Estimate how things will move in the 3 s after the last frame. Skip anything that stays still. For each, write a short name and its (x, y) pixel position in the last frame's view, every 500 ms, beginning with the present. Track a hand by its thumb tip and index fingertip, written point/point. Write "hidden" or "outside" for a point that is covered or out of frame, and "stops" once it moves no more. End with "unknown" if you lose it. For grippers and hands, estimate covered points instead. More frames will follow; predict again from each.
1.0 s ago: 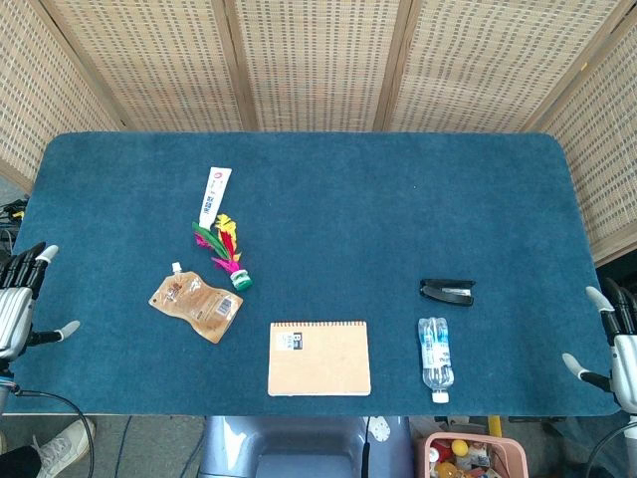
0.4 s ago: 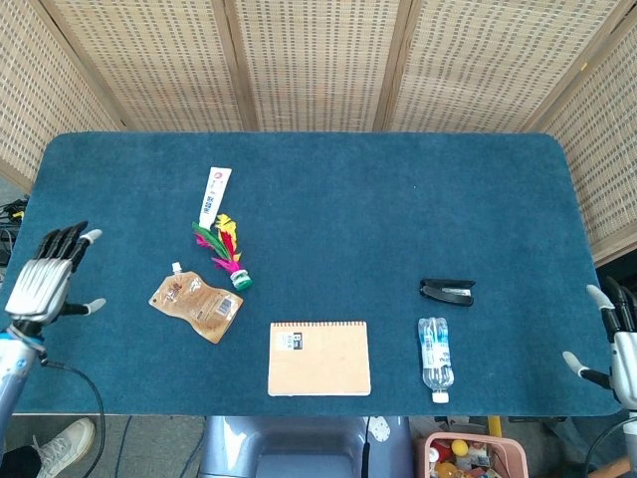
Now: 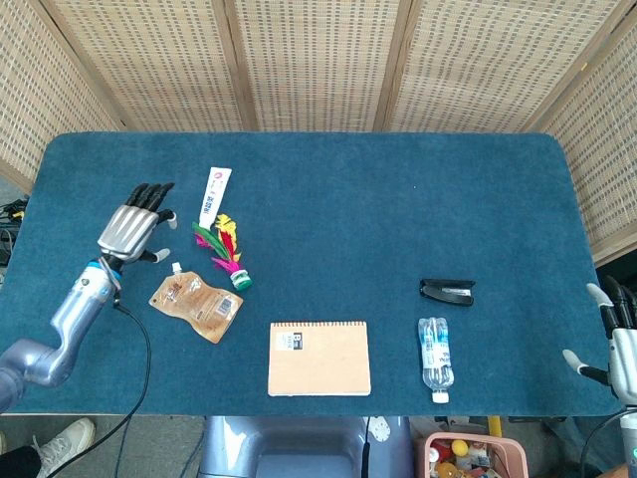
colorful feather shuttlecock: (225, 251) (225, 251) (225, 251) (225, 251) (227, 249) (217, 223) (224, 240)
left robot hand: (168, 251)/(174, 226) (209, 241)/(208, 226) (203, 242)/(203, 227) (204, 239)/(205, 228) (204, 235)/(205, 228) (202, 213)/(205, 209) (218, 234)/(222, 231)
right robot hand: (564, 352)/(588, 285) (571, 348)/(598, 283) (574, 349)/(602, 283) (571, 349)/(598, 283) stops

